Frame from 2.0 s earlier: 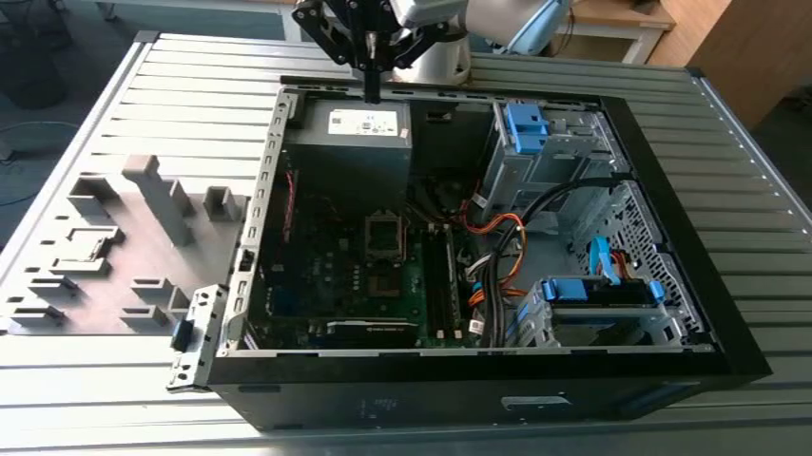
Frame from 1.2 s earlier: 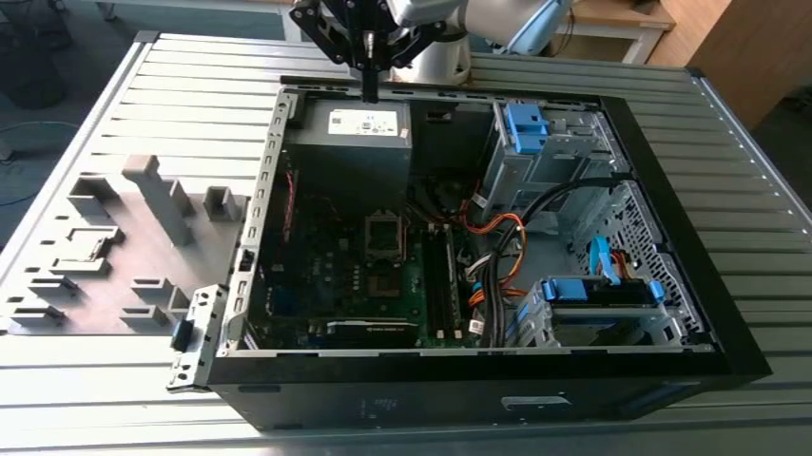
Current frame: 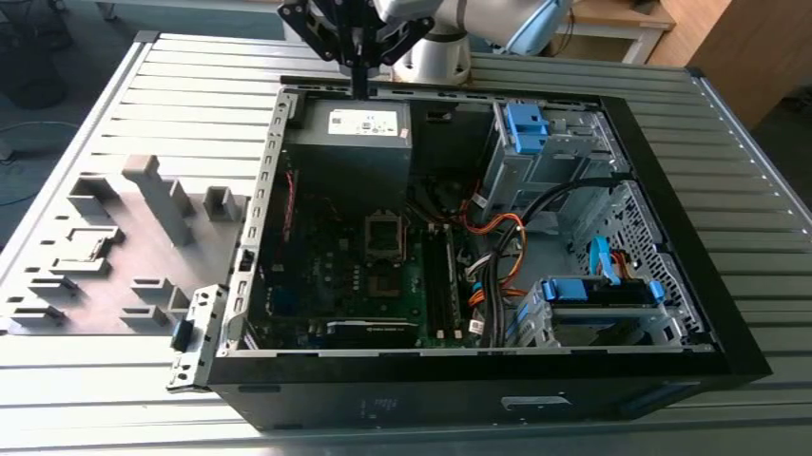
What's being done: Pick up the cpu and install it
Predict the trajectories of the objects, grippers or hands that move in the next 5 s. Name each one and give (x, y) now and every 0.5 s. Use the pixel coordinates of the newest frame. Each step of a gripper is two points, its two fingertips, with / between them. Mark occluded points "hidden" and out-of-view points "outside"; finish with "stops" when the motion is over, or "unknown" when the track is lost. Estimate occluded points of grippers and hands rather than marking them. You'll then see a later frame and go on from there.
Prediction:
gripper: (364, 99)/(363, 99) (361, 98)/(360, 98) (357, 97)/(356, 97) (352, 96)/(351, 96) (346, 95)/(345, 95) (340, 94)/(339, 94) (332, 94)/(332, 94) (327, 94)/(326, 94) stops

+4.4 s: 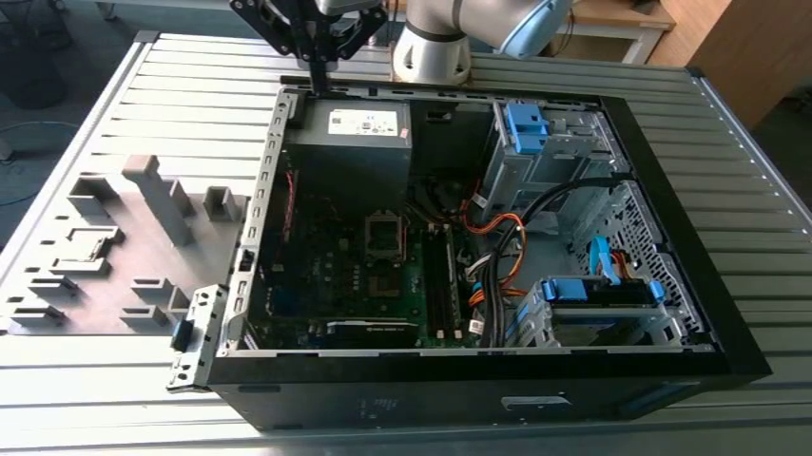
gripper: (325, 94)/(325, 94) (324, 94)/(323, 94) (324, 94)/(323, 94) (322, 94)/(321, 94) (317, 94)/(317, 94) (310, 94)/(310, 94) (303, 94)/(302, 94) (295, 94)/(295, 94) (288, 94)/(287, 94) (280, 94)/(280, 93) (274, 93)/(273, 93)

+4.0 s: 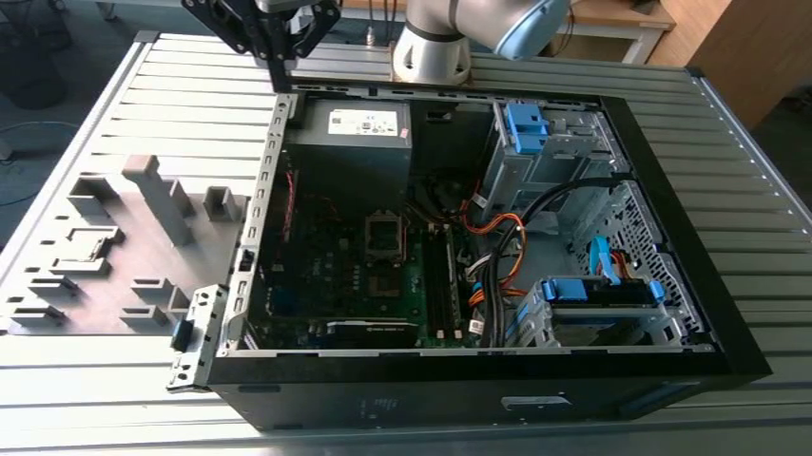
gripper: (288, 94)/(287, 94) (280, 94)/(280, 93) (274, 93)/(273, 93) (266, 93)/(266, 93) (259, 93)/(259, 93) (252, 93)/(251, 93) (244, 93)/(243, 93) (236, 93)/(236, 93) (228, 93)/(228, 93) (220, 92)/(220, 92) (212, 92)/(211, 92)

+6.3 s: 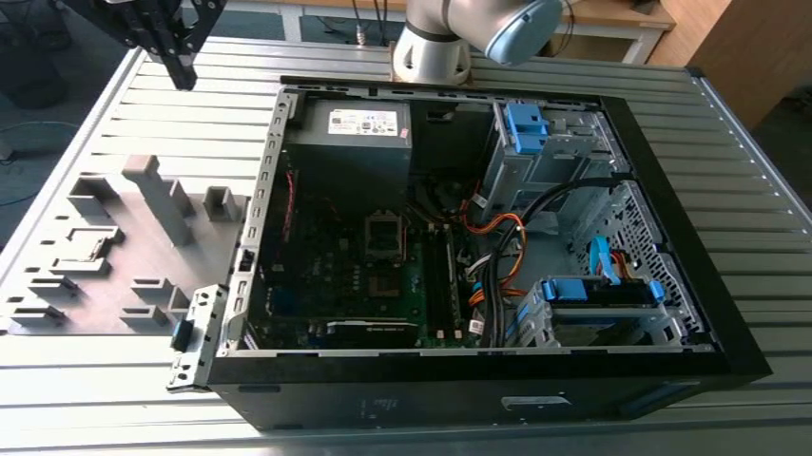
gripper: (192, 92)/(191, 92) (186, 92)/(186, 92) (181, 92)/(180, 92) (175, 92)/(175, 92) (168, 92)/(167, 92) (159, 92)/(159, 92) (149, 92)/(149, 92) (139, 92)/(139, 92) (127, 92)/(126, 92) (118, 92)/(117, 92) (109, 93)/(108, 93)

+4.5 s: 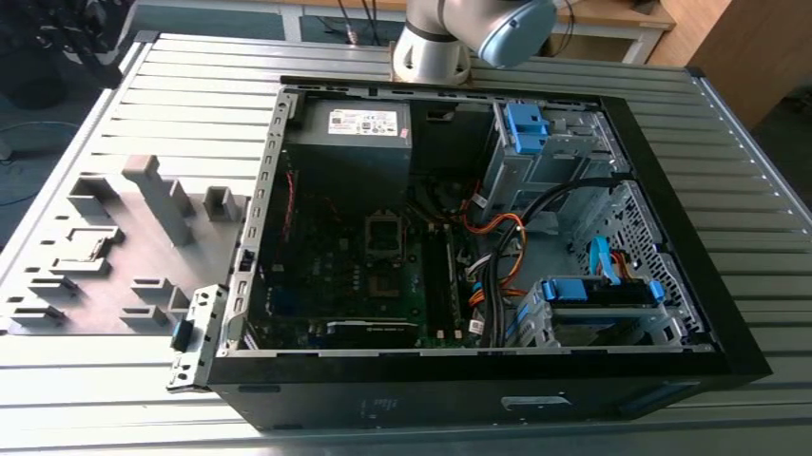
gripper: (118, 92)/(117, 92) (109, 93)/(108, 93) (102, 95)/(101, 95) (96, 98)/(95, 98) (91, 100)/(90, 100) (87, 102)/(86, 102) (85, 104)/(84, 104) (83, 106)/(82, 106) (81, 109)/(80, 109) (79, 113)/(78, 113) (78, 116)/(77, 116)

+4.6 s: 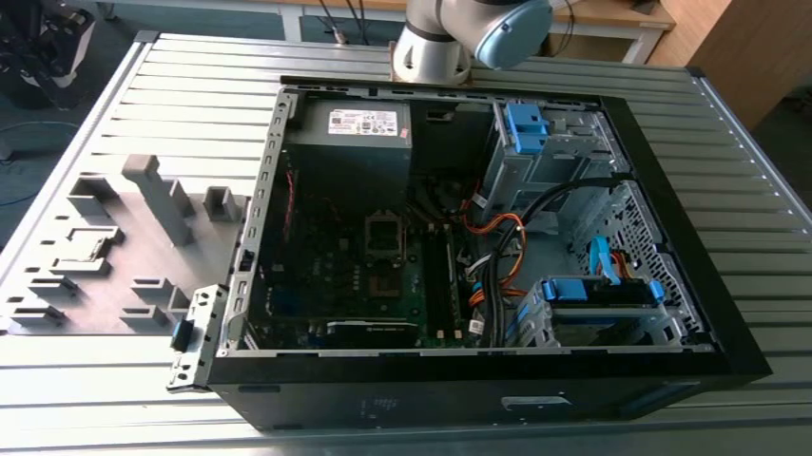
gripper: (78, 113)/(78, 113) (78, 117)/(77, 117) (78, 117)/(77, 117) (78, 117)/(77, 117) (78, 119)/(77, 119) (78, 123)/(78, 123) (79, 127)/(78, 127) (79, 131)/(79, 131) (79, 136)/(78, 136) (79, 141)/(78, 141) (79, 144)/(78, 144)

